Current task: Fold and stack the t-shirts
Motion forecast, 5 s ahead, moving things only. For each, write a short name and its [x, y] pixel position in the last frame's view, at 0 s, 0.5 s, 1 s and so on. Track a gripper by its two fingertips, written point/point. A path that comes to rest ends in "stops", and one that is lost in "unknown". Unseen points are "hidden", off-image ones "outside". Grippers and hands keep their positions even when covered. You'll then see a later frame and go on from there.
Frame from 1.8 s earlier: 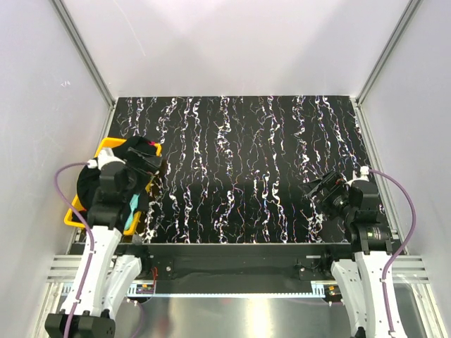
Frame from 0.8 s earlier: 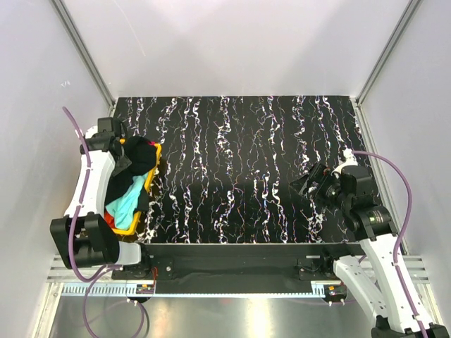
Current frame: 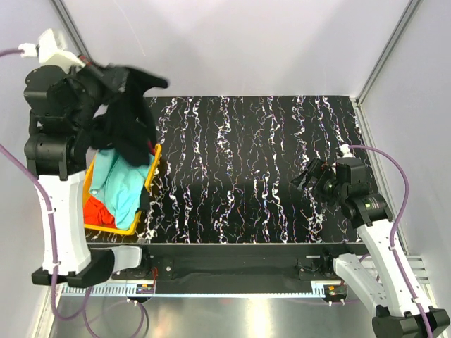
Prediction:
black t-shirt with blue star: [124, 115] [196, 151] [240, 173] [240, 173] [240, 173] [238, 170] [236, 165] [244, 159] [249, 153] [232, 192] [231, 196]
robot's left gripper: [124, 69]/[124, 69] [225, 141]/[231, 141] [201, 168]/[212, 165] [203, 189]/[214, 182] [210, 186]/[211, 185] [196, 169]/[196, 169] [164, 130]/[164, 130] [161, 89]/[161, 89] [174, 102]/[174, 102] [158, 161]/[173, 160] [182, 161]/[197, 162]
robot's right gripper: [292, 182]/[311, 191] [292, 178]/[310, 188] [276, 180]/[294, 191] [268, 179]/[284, 191] [270, 183]/[274, 186] [290, 173]/[290, 173] [337, 159]/[337, 159] [359, 150]/[359, 150] [354, 139]/[354, 139] [287, 203]/[300, 209] [281, 174]/[299, 182]

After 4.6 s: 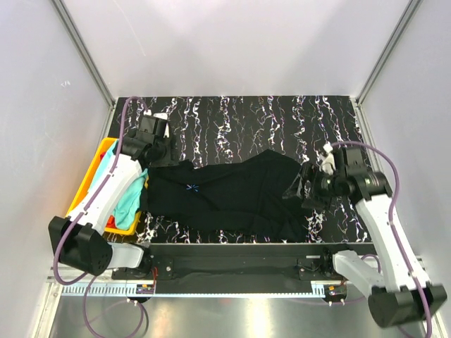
black t-shirt with blue star: [231, 196] [231, 196] [231, 196] [231, 196] [230, 194] [238, 166] [241, 111] [233, 108] [236, 134] [256, 159] [259, 168]
robot's left gripper: [159, 162]/[175, 161] [186, 161]/[201, 162] [177, 161]/[193, 163] [181, 167]/[191, 167] [189, 155]/[189, 155] [185, 117]/[185, 117] [156, 53]/[156, 53] [119, 35]/[120, 35] outside [196, 65]/[202, 67] [170, 82]/[194, 84]
robot's right gripper: [285, 195]/[301, 204] [281, 167]/[298, 175] [282, 153]/[298, 156] [284, 157]/[296, 160] [291, 158]/[291, 158] [311, 124]/[311, 124] [350, 71]/[350, 71] [380, 67]/[380, 67] [382, 59]/[382, 59] [343, 98]/[343, 98] [335, 117]/[354, 122]

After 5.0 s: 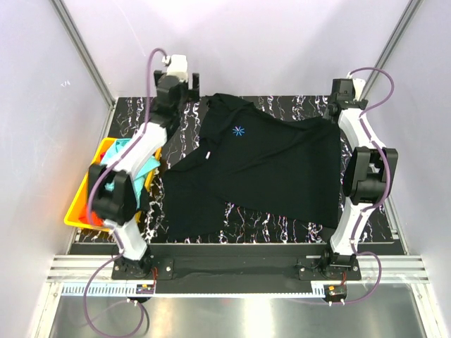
black t-shirt with blue star: [259, 169] [259, 169] [259, 169] [262, 166] [264, 165] stops
robot's left gripper: [169, 84]/[193, 85] [173, 170]/[193, 170] [184, 194]/[200, 191] [200, 179]/[214, 175] [185, 184]/[200, 180] [169, 213]/[179, 208] [167, 218]/[176, 213] [173, 213]/[173, 213] [182, 189]/[182, 189] [187, 184]/[187, 184] [187, 183]/[187, 183]
robot's right gripper: [334, 118]/[353, 123] [295, 150]/[311, 157] [292, 177]/[307, 186] [306, 180]/[319, 189] [312, 174]/[328, 184] [303, 163]/[320, 174] [302, 170]/[319, 180] [303, 171]/[319, 182] [334, 201]/[338, 208] [340, 210]/[345, 222] [337, 210]/[340, 217]

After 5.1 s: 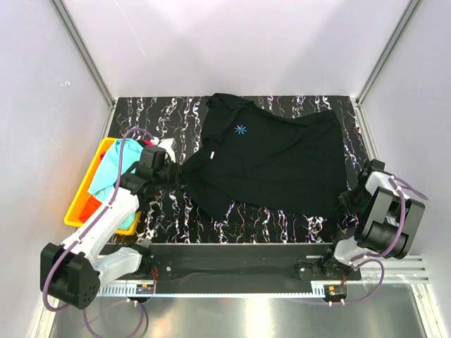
black t-shirt with blue star: [266, 163] [265, 158] [261, 133] [267, 105] [230, 143] [250, 185] [272, 182] [266, 165] [266, 165] [266, 170] [266, 171]
robot's left gripper: [186, 182]/[186, 182] [182, 168]/[182, 168] [176, 104]/[176, 104] [133, 28]/[133, 28] outside [162, 18]/[162, 18] [201, 77]/[201, 77] [208, 80]/[208, 80] [203, 90]/[203, 90] [197, 112]/[197, 112] [200, 128]/[200, 128]
robot's right gripper: [338, 211]/[338, 213] [337, 196]/[337, 196] [356, 147]/[356, 147] [415, 75]/[415, 75] outside [408, 83]/[408, 83] [352, 116]/[352, 116] [346, 113]/[346, 113] [344, 112]/[344, 112] [343, 121]/[343, 121] [347, 126]/[347, 126]

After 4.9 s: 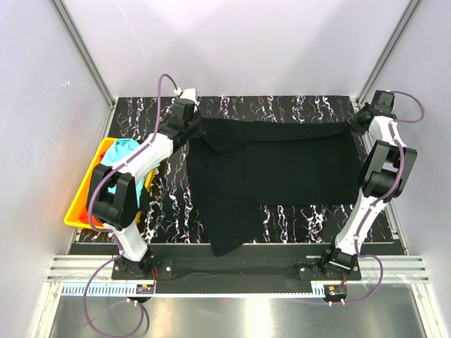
robot's left gripper: [201, 128]/[201, 128] [197, 135]/[197, 135] [197, 147]/[197, 147] [176, 131]/[190, 126] [188, 125]/[198, 122] [194, 123]/[200, 121] [195, 125]/[201, 121] [198, 124]/[199, 123] [197, 125]/[200, 123] [192, 130]/[198, 127] [194, 158]/[204, 154]
robot's right gripper: [347, 125]/[347, 125] [348, 128]/[348, 128] [349, 132]/[350, 133] [351, 124]/[362, 135] [348, 120]/[357, 128] [345, 124]/[351, 129] [345, 123]/[349, 127] [348, 121]/[348, 121] [347, 119]/[349, 121] [346, 127]/[353, 134] [342, 132]/[351, 141]

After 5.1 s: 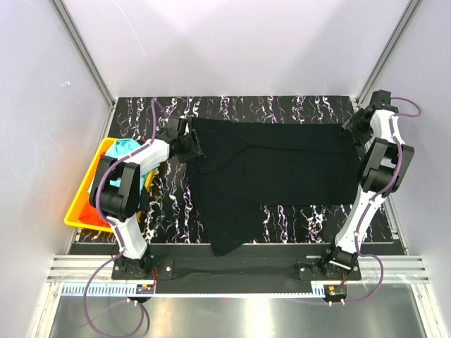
robot's left gripper: [194, 159]/[204, 155] [195, 167]/[204, 163] [199, 167]/[206, 164] [203, 169]/[204, 168] [205, 162]/[205, 162] [206, 160]/[206, 160] [206, 158]/[206, 158] [207, 150]/[207, 150] [206, 145]/[206, 145] [206, 142]/[206, 142] [205, 94]/[205, 94]
robot's right gripper: [342, 134]/[351, 143] [341, 136]/[351, 146] [345, 139]/[355, 149] [349, 142]/[352, 146] [348, 148]/[352, 153] [347, 150]/[351, 154] [348, 148]/[351, 152] [350, 150]/[350, 150] [350, 145]/[352, 148] [351, 145]/[351, 145] [354, 117]/[354, 117]

